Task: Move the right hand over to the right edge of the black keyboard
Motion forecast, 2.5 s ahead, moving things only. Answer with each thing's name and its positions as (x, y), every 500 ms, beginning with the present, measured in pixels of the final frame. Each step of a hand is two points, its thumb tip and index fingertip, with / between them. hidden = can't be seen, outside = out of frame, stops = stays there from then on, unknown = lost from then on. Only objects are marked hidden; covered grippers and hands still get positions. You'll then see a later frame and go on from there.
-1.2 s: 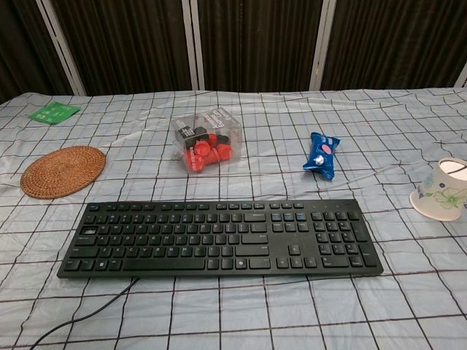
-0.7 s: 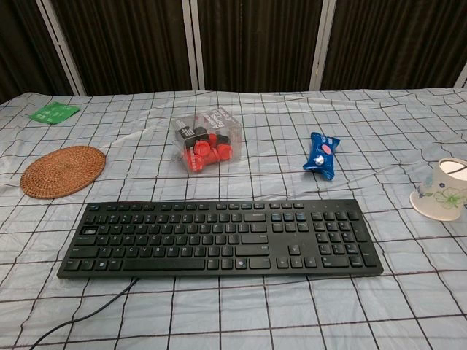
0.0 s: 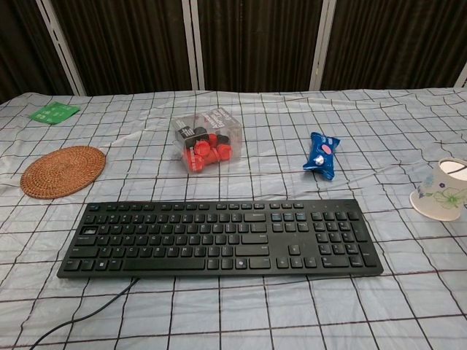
right robot hand: outside (452, 281)/(410, 199) (426, 319)/(371, 250) (415, 317)/(368, 257) (409, 315)/(365, 259) (408, 311)/(365, 257)

